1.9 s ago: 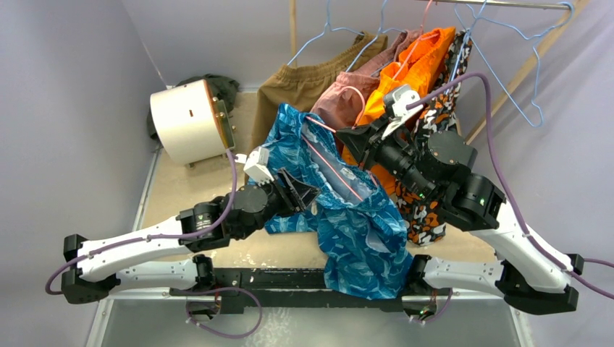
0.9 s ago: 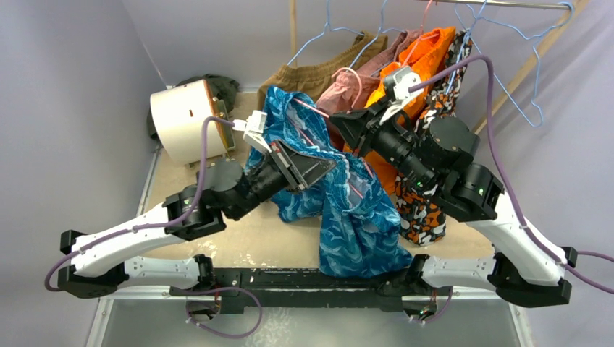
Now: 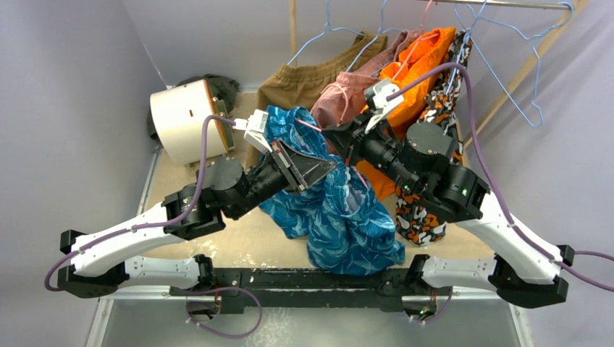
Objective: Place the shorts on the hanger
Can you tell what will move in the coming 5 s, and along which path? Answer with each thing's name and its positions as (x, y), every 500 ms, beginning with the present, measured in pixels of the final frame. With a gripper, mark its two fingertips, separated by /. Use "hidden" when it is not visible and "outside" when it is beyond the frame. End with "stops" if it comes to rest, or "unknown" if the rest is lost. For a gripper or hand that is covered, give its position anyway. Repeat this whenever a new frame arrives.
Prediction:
blue patterned shorts: (334, 197) (326, 173) (336, 186) (349, 204) (350, 211) (348, 213) (347, 213) (347, 214) (349, 195) (347, 195) (342, 188)
pink wire hanger: (336, 157) (368, 151) (367, 159) (369, 168) (360, 172) (354, 173) (352, 173) (353, 173) (357, 148) (354, 149) (373, 153)
robot's left gripper: (335, 163)/(335, 163) (329, 177)/(334, 176) (311, 190)/(323, 191) (263, 136)/(271, 139) (286, 142)/(307, 149) (287, 140)/(307, 145) (292, 141)/(302, 144) (301, 144)/(302, 144) (280, 141)/(303, 148) (117, 100)/(125, 94) (141, 106)/(159, 102)
robot's right gripper: (322, 129)/(322, 128) (352, 115)/(352, 115) (362, 127)/(362, 127) (362, 141)/(362, 141) (347, 143)/(347, 143) (342, 141)/(342, 141) (338, 141)/(338, 141) (337, 142)/(337, 141) (341, 138)/(341, 138) (336, 121)/(336, 121) (333, 151)/(333, 150)

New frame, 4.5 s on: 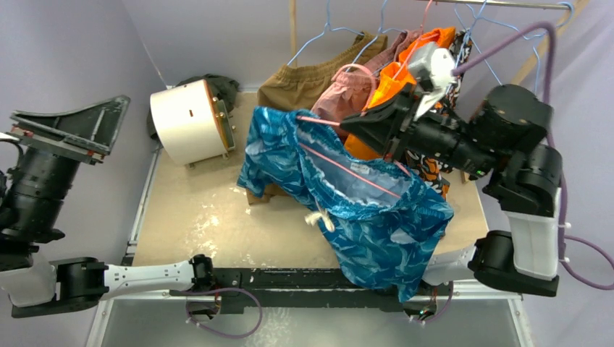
blue patterned shorts: (347, 196) (343, 189) (338, 182) (338, 191) (344, 213) (354, 217) (349, 220) (345, 223) (344, 229) stops
pink wire hanger: (353, 149) (372, 153) (391, 158) (383, 168) (357, 184) (372, 189) (362, 191) (354, 194) (351, 200) (349, 204) (354, 204)
brown shorts: (305, 113) (305, 113) (305, 113) (305, 113) (305, 113) (305, 113) (305, 113) (305, 113) (313, 114) stops
robot's left gripper: (120, 101)/(129, 95) (139, 105)/(157, 101) (152, 108)/(174, 104) (155, 107)/(177, 104) (209, 112)/(236, 119) (232, 122)/(265, 126) (241, 94)/(272, 92) (238, 74)/(261, 67) (294, 88)/(303, 87) (312, 83)/(326, 82) (317, 50)/(333, 48)
robot's right gripper: (339, 120)/(339, 119) (341, 146)/(341, 146) (350, 120)/(350, 120) (310, 148)/(310, 148) (338, 151)/(338, 151) (356, 162)/(356, 161) (342, 167)/(342, 167) (333, 165)/(333, 165) (328, 179)/(328, 179) (327, 183)/(327, 183) (335, 181)/(335, 181)

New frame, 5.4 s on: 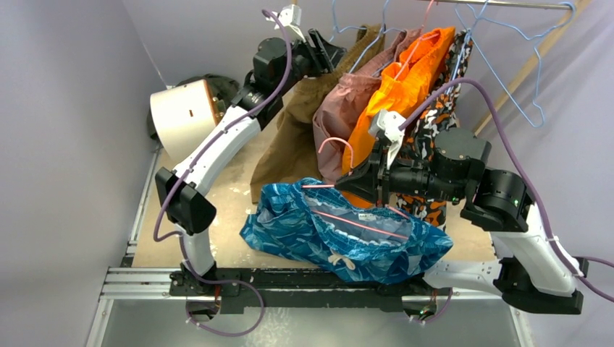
blue patterned shorts: (345, 232) (345, 232) (347, 233) (345, 233) (340, 234) (345, 230) (349, 227) (352, 229) (357, 231) (359, 235) (358, 239)
pink wire hanger: (357, 204) (357, 204) (361, 205) (357, 205) (347, 204) (357, 201) (370, 200) (375, 203) (383, 208) (385, 213) (386, 219)
brown shorts: (313, 114) (328, 113) (338, 113) (331, 113) (314, 114) (311, 114) (313, 113) (327, 110) (337, 112) (345, 115) (343, 119)
dusty pink shorts: (357, 106) (364, 106) (369, 106) (366, 106) (358, 106) (358, 106) (358, 106) (361, 106) (370, 107) (377, 109) (378, 113)
robot's left gripper: (332, 52)/(345, 50) (372, 55)/(383, 55) (390, 58)/(401, 58) (352, 55)/(372, 56) (269, 28)/(292, 32) (305, 59)/(311, 59) (312, 54)/(318, 54) (350, 59)/(351, 59) (381, 63)/(382, 63) (399, 64)/(399, 64) (392, 77)/(399, 78)
robot's right gripper: (336, 182)/(336, 181) (335, 181)/(335, 181) (342, 183)/(342, 183) (343, 183)/(343, 183) (323, 182)/(323, 182) (345, 176)/(345, 176) (349, 177)/(349, 177) (355, 179)/(355, 179) (363, 183)/(364, 183) (364, 188)/(364, 188) (363, 199)/(363, 198)

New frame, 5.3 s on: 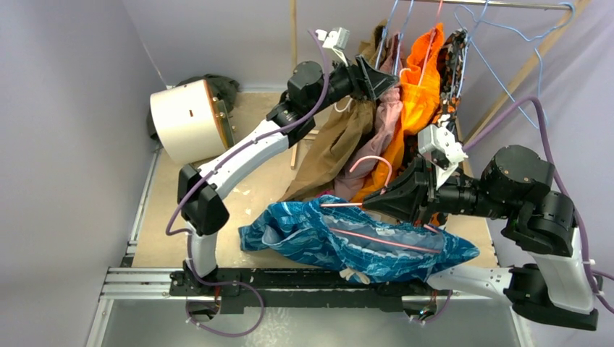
blue patterned shorts: (357, 241) (356, 239) (355, 239) (350, 228) (331, 198) (344, 200) (342, 212) (352, 227) (367, 243) (361, 243) (359, 245)
pink wire hanger: (384, 221) (381, 220) (379, 219) (376, 204) (322, 152) (347, 157) (398, 176) (410, 195) (407, 213) (394, 212) (389, 214)
brown shorts: (342, 121) (341, 117) (341, 117) (341, 117) (341, 117) (341, 117) (341, 117) (341, 117) (341, 117) (348, 113) (352, 112)
robot's left gripper: (382, 74)/(397, 78) (365, 66)/(383, 69) (358, 69)/(377, 72) (289, 55)/(311, 54) (178, 93)/(197, 89) (158, 115)/(180, 108) (193, 114)/(216, 107) (248, 139)/(263, 133) (285, 159)/(297, 156) (320, 187)/(330, 186) (343, 190)/(356, 191)
robot's right gripper: (360, 199)/(360, 199) (358, 197)/(358, 197) (355, 197)/(355, 197) (355, 179)/(355, 179) (303, 119)/(303, 119) (374, 118)/(374, 118) (380, 150)/(380, 150) (406, 188)/(405, 188) (387, 190)/(387, 190) (373, 186)/(373, 186) (367, 188)/(367, 188)

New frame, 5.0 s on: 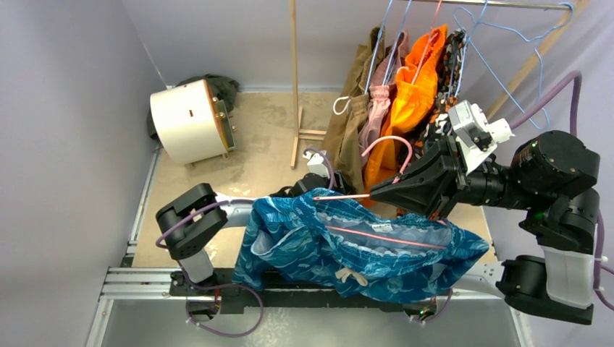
blue patterned shorts: (359, 245) (365, 254) (350, 245) (305, 210) (265, 170) (246, 143) (259, 145) (304, 156) (329, 157) (333, 165) (340, 167)
pink wire hanger: (389, 214) (394, 223) (363, 209) (308, 161) (279, 123) (276, 94) (290, 76) (321, 77) (344, 84) (355, 93) (368, 91)
robot's left gripper: (342, 191)/(356, 191) (310, 187)/(330, 189) (258, 186)/(281, 183) (163, 163)/(184, 149) (155, 169)/(178, 154) (145, 169)/(165, 152) (135, 173)/(152, 155) (137, 173)/(155, 155) (152, 173)/(173, 157) (171, 173)/(194, 158) (181, 171)/(205, 158)
robot's right gripper: (367, 188)/(367, 188) (392, 201)/(392, 200) (336, 202)/(336, 202) (289, 129)/(289, 129) (274, 85)/(274, 85) (274, 56)/(274, 55) (279, 26)/(279, 26) (317, 58)/(317, 58) (347, 53)/(347, 53) (347, 74)/(347, 74) (374, 69)/(374, 69)

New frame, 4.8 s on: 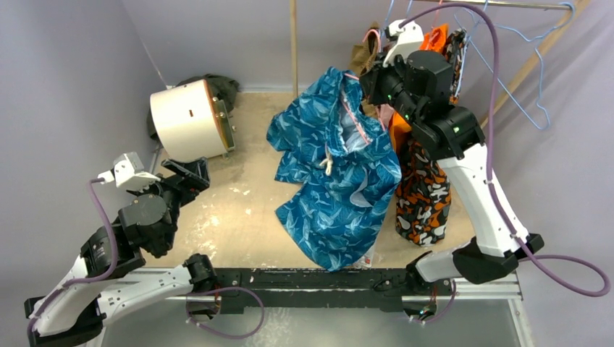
blue patterned shorts: (336, 170) (349, 163) (353, 146) (346, 147) (340, 147) (336, 139) (332, 135) (330, 133) (327, 133) (325, 134) (323, 141)
pink wire hanger: (362, 99) (380, 77) (385, 59) (370, 62) (357, 63) (349, 52) (344, 49) (341, 47) (339, 48) stops
dusty pink shorts: (381, 111) (387, 108) hidden hidden (380, 109) (378, 109) (376, 108) (374, 106) stops
robot's left gripper: (180, 171)/(204, 158) (183, 171)/(207, 157) (192, 171)/(217, 159) (205, 174)/(230, 163) (215, 176)/(239, 167) (219, 178)/(244, 169) (220, 177)/(245, 168) (222, 177)/(247, 169) (224, 177)/(250, 169) stops
robot's right gripper: (364, 76)/(365, 76) (387, 54)/(387, 54) (390, 36)/(391, 36) (351, 45)/(352, 45) (356, 40)/(356, 40) (352, 27)/(353, 27) (349, 20)/(349, 20) (344, 20)/(344, 20) (345, 17)/(345, 17) (340, 17)/(340, 17) (341, 24)/(341, 24)

